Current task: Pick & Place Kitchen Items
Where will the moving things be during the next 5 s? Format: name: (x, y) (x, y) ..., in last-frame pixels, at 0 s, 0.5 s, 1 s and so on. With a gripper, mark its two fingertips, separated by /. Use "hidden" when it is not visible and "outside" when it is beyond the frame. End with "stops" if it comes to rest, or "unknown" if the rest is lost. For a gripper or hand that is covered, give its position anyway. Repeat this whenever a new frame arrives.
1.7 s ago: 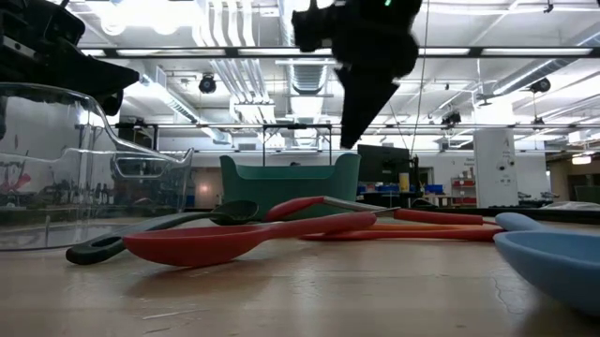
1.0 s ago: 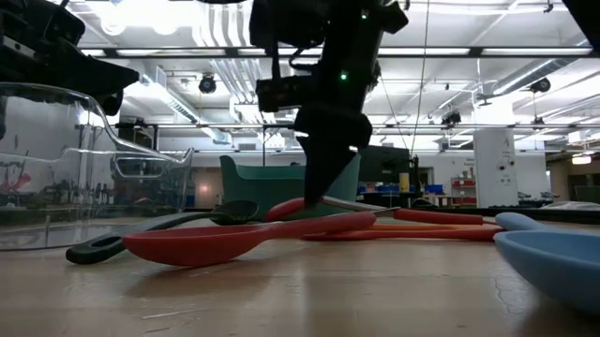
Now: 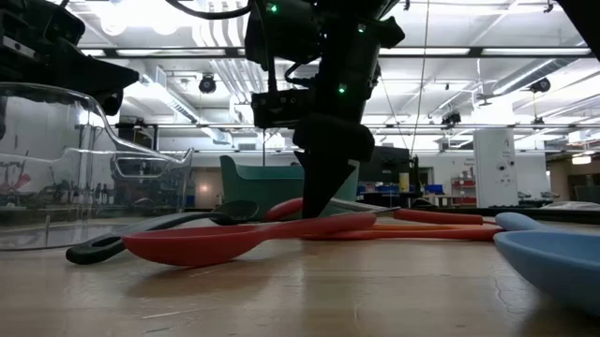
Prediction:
pale yellow spatula with metal handle: (314, 223) (314, 223) (314, 223) (314, 223) (325, 223) (339, 223) (330, 195) (356, 105) (431, 23) hidden hidden
robot's right gripper: (307, 221)/(307, 218) (307, 221)/(307, 219) (298, 208)/(298, 206) (312, 226)/(312, 218) (318, 237)/(317, 231) (313, 231)/(313, 229) (289, 191)/(290, 190) (317, 109)/(320, 110) (372, 40)/(377, 44) outside outside

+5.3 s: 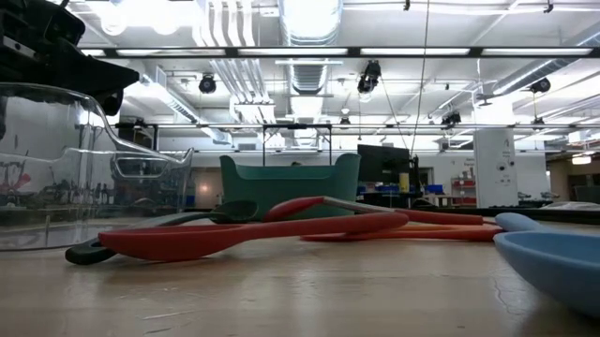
robot's right gripper: outside outside outside outside (596, 10)/(597, 10) (398, 32)/(399, 32) (372, 90)/(372, 90) (376, 131)/(376, 131) (382, 158)/(383, 157) (360, 192)/(368, 186) (372, 218)/(380, 211)

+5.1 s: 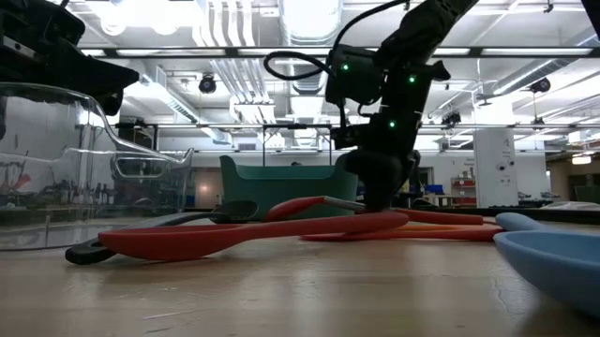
red utensil with metal shaft: (373, 210) (369, 195) (358, 147) (341, 126) (334, 142) (329, 158) (335, 167) stops
robot's left gripper: (133, 85)/(131, 84) (133, 85)/(131, 84) (133, 85)/(131, 84) (133, 85)/(131, 84) (133, 85)/(131, 84) (133, 85)/(131, 84) (133, 85)/(131, 84) (133, 85)/(131, 84) (136, 82)/(133, 80) (135, 0)/outside (207, 30)/(209, 16)
robot's right gripper: (369, 219)/(376, 213) (358, 206)/(360, 204) (347, 142)/(348, 142) (343, 131)/(343, 129) (333, 146)/(333, 143) (322, 159)/(320, 155) (299, 92)/(300, 94) (316, 16)/(316, 17) outside (429, 6)/(429, 6) (445, 35)/(445, 35)

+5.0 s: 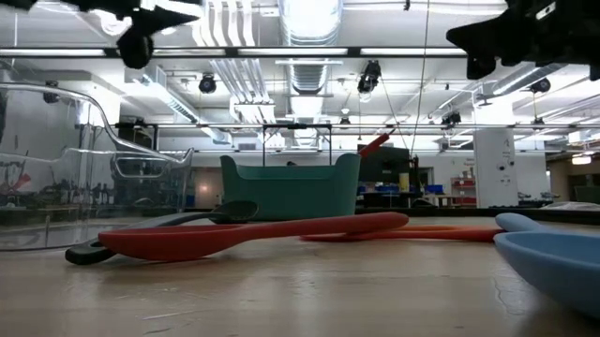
black slotted spoon: (165, 226) (165, 226) (165, 226) (165, 226) (160, 226) (141, 227) (141, 226) (140, 226) (171, 228) (189, 226) (185, 218)
clear plastic bin: (86, 170) (86, 170) (86, 170) (86, 170) (85, 170) (82, 170) (82, 170) (80, 171) (79, 171) (76, 172) (71, 174)
robot's left gripper: (207, 30)/(209, 16) (242, 83)/(255, 67) (222, 125)/(239, 121) (224, 182)/(241, 185) (212, 200)/(229, 207) (203, 208)/(220, 216) (202, 203)/(218, 212) (190, 196)/(205, 206) (228, 214)/(246, 218) (248, 195)/(266, 197) (217, 220)/(234, 226)
robot's right gripper: (445, 35)/(445, 35) (465, 60)/(465, 60) (464, 74)/(463, 75) stops

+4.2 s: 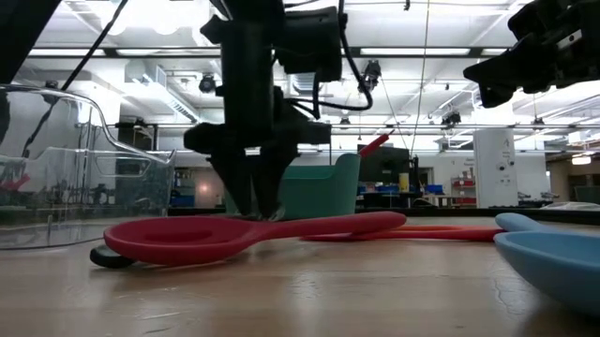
red utensil with metal shaft: (336, 170) (336, 170) (336, 170) (336, 170) (336, 170) (336, 170) (336, 170) (328, 171) (322, 172) stops
black slotted spoon: (192, 230) (187, 223) (183, 215) (178, 208) (219, 183) (259, 157) (300, 132) (296, 153) (292, 171) stops
clear plastic bin: (79, 171) (74, 173) (69, 175) (64, 177) stops
green plastic basket: (291, 190) (291, 190) (291, 190) (291, 190) (291, 190) (291, 190) (291, 190) (282, 190) (276, 190) stops
robot's left gripper: (247, 206)/(265, 208) (229, 205)/(247, 209) (219, 219)/(235, 225) (247, 205)/(254, 206) (302, 116)/(308, 116) (317, 91)/(319, 94) (308, 125)/(311, 128) (298, 148)/(301, 151) (291, 143)/(296, 148) (265, 107)/(271, 106) (252, 88)/(259, 77)

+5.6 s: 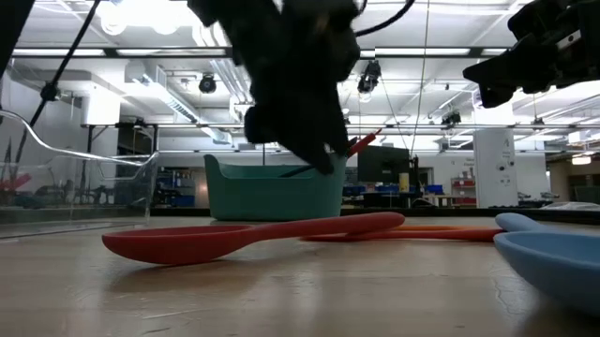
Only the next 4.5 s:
red silicone spoon: (245, 237) (244, 235) (243, 233) (259, 227) (293, 173) (292, 124) (285, 127) (286, 149) (288, 166) (290, 171)
robot's left gripper: (326, 162)/(340, 145) (310, 197)/(324, 187) (311, 227)/(325, 225) (312, 228)/(317, 227) (314, 176)/(316, 175) (300, 118)/(300, 120) (283, 132)/(284, 133) (278, 156)/(278, 157) (273, 159)/(275, 162) (294, 132)/(300, 127)

